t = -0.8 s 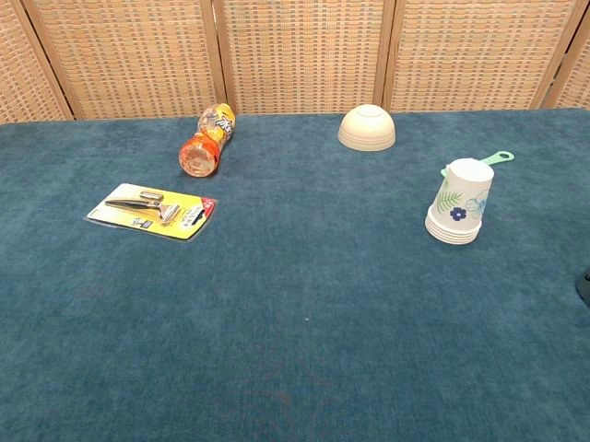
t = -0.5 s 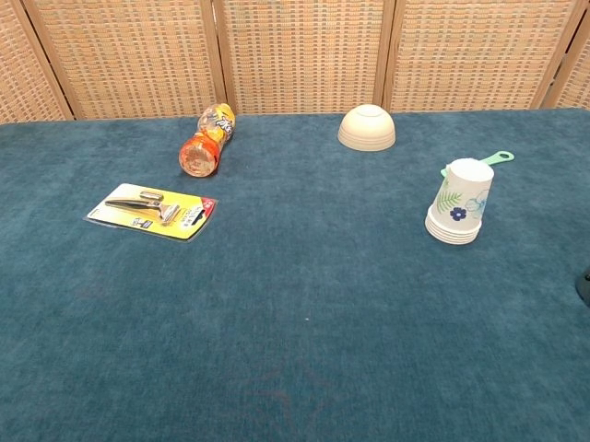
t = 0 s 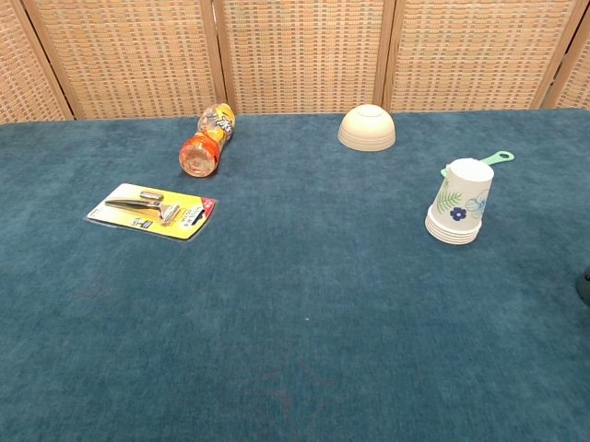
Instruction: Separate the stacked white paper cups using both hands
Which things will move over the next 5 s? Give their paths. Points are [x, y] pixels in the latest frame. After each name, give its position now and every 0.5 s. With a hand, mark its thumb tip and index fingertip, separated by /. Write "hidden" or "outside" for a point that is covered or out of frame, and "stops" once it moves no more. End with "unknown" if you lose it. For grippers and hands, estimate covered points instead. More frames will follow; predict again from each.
white floral paper cup: [461, 197] [461, 197] [461, 197] [460, 199] [430, 161] [393, 113] [359, 96] [325, 94] [312, 98] stops
stack of white floral paper cups: [458, 204] [458, 204] [458, 204] [458, 206] [425, 169] [385, 120] [350, 100] [315, 98] [303, 101] stops
left robot hand: outside outside outside outside outside [141, 99]/[173, 0] [187, 93]/[213, 4] [218, 95]/[235, 35] [246, 96]/[255, 60] [257, 94]/[263, 73] [259, 92]/[265, 74]
right robot hand: outside [506, 191]/[451, 102] [458, 211]/[425, 157] [463, 212]/[441, 171] [437, 171]/[425, 133] [398, 114]/[400, 79] [362, 86]/[373, 67] [326, 81]/[341, 71] [313, 83]/[330, 76] stops

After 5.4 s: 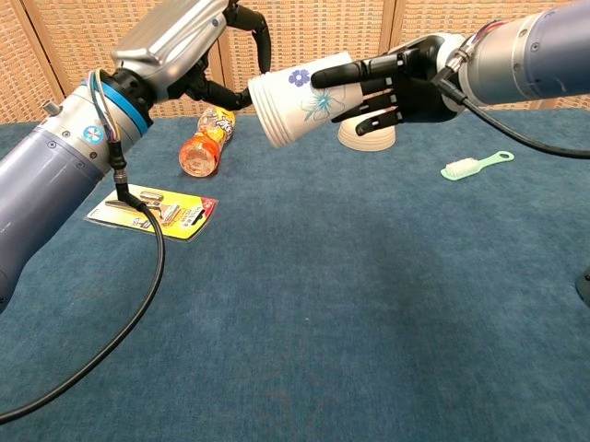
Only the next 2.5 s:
white floral paper cup: [312, 96] [335, 83] [368, 96] [404, 133] [436, 169] [430, 202]
stack of white floral paper cups: [301, 99] [274, 100] [224, 115] [180, 150] [161, 199] [207, 213]
left robot hand: [259, 91]/[265, 73] [237, 88]/[243, 68] [195, 94]/[202, 76] [159, 121]/[173, 104] [147, 161]/[173, 138] [106, 99]/[138, 29]
right robot hand: [312, 80]/[328, 73] [334, 70]/[349, 62] [366, 86]/[379, 70] [403, 133]/[408, 104] [438, 178]/[431, 142] [479, 165]/[453, 75]

